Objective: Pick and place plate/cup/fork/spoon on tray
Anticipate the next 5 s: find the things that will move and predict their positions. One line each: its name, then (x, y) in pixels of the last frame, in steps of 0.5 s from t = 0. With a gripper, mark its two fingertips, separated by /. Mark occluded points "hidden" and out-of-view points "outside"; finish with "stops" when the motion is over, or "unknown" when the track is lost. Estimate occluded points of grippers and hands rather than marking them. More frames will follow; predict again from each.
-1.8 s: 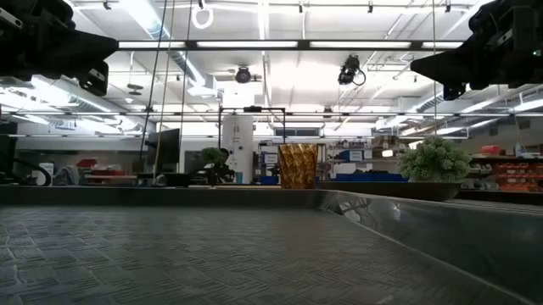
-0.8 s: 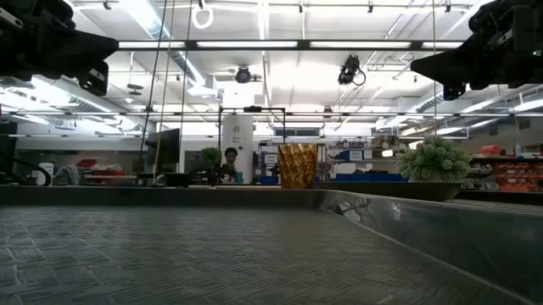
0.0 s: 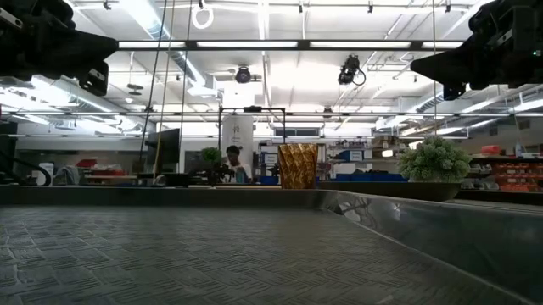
robot's right gripper: (410, 66)/(410, 66) (410, 40)/(410, 40) (408, 37)/(408, 37) (395, 60)/(395, 60) (364, 79)/(364, 79) (348, 71)/(348, 71) (327, 97)/(328, 98) (316, 120)/(319, 123) (309, 106)/(312, 109) (300, 95)/(304, 98) (303, 136)/(308, 139)

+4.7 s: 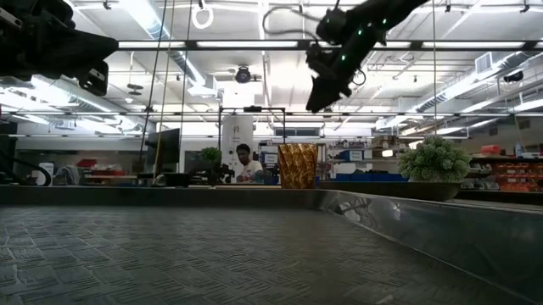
amber textured cup: (298, 169) (298, 169) (298, 169) (298, 168) (298, 168) (298, 168) (296, 167) (295, 158) (294, 138) (290, 123) (284, 115)
robot's right gripper: (305, 110)/(310, 113) (303, 142)/(308, 144) (302, 152)/(307, 154) (301, 156)/(305, 158) (301, 156)/(303, 157) (301, 156)/(302, 157) (297, 155)/(297, 155) (296, 147)/(296, 147) (294, 123)/(294, 123) (288, 113)/(288, 113) (279, 102)/(279, 103)

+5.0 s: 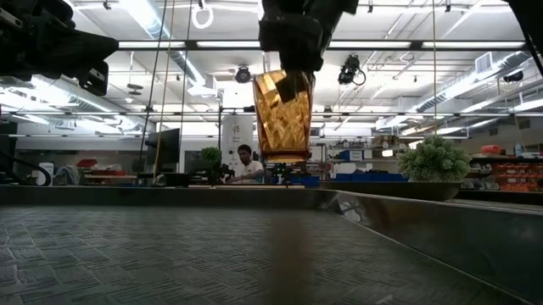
amber textured cup: (284, 115) (283, 120) (290, 149) stops
dark round plate: (389, 191) (389, 191) (389, 191) (389, 191) (389, 191) (389, 191) (389, 191) (389, 191) (389, 191) (389, 191) (365, 171)
robot's right gripper: (279, 102)/(279, 103) (276, 106)/(276, 106) (283, 126)/(283, 127) (287, 130)/(287, 132) (284, 104)/(284, 111) (308, 93)/(309, 97) (358, 142)/(357, 142) (377, 179)/(375, 175) (379, 192)/(376, 187) (383, 196)/(382, 195) (369, 172)/(369, 172)

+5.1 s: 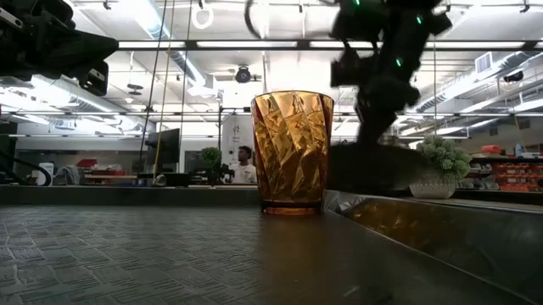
amber textured cup: (293, 151) (293, 151) (293, 151) (293, 151) (293, 151) (293, 151) (293, 151) (293, 151) (293, 151) (300, 153) (308, 152)
dark round plate: (360, 167) (305, 97) (271, 47) (247, 21) (217, 0) (165, 0) (119, 21) (85, 93) (127, 208) (157, 193) (165, 202)
gray textured tray: (255, 246) (255, 246) (255, 246) (255, 246) (255, 246) (255, 246) (255, 246) (255, 246) (255, 246) (265, 247) (275, 247)
robot's right gripper: (358, 157)/(358, 157) (309, 79)/(309, 79) (297, 20)/(297, 20) outside outside outside outside (265, 131)/(263, 130) (361, 218)/(358, 216) (439, 242)/(406, 232) (449, 221)/(377, 200)

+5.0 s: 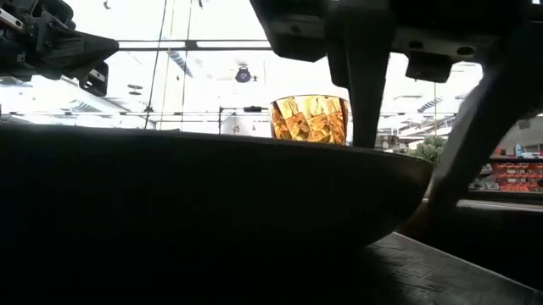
dark round plate: (165, 202) (168, 203) (170, 205) (188, 211) stops
robot's left gripper: (116, 45)/(116, 45) (116, 45)/(116, 45) (116, 45)/(116, 45) (116, 45)/(116, 45) (116, 45)/(116, 45) (116, 45)/(116, 45) (116, 45)/(116, 45) (116, 45)/(116, 45) (116, 43)/(116, 43) (118, 34)/(117, 34) (135, 53)/(135, 53)
robot's right gripper: (449, 221)/(377, 200) (465, 102)/(377, 93) (418, 196)/(347, 176) (401, 114)/(333, 103) (180, 48)/(175, 48) (228, 39)/(227, 43) outside/(300, 8) outside outside/(403, 2) (434, 4)/(422, 16) (448, 4)/(434, 15)

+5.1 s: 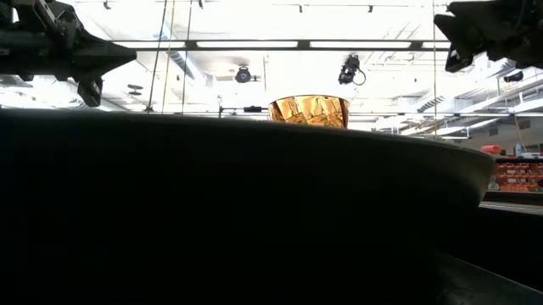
robot's left gripper: (135, 53)/(135, 53) (138, 58)/(138, 58) (153, 86)/(153, 82) (171, 102)/(173, 96) (205, 145)/(209, 140) (220, 173)/(228, 169) (214, 176)/(222, 174) (208, 197)/(215, 195) (207, 202)/(216, 201) (210, 201)/(211, 201) (235, 149)/(236, 149)
robot's right gripper: (449, 7)/(435, 18) (433, 39)/(424, 46) (421, 69)/(416, 75) stops

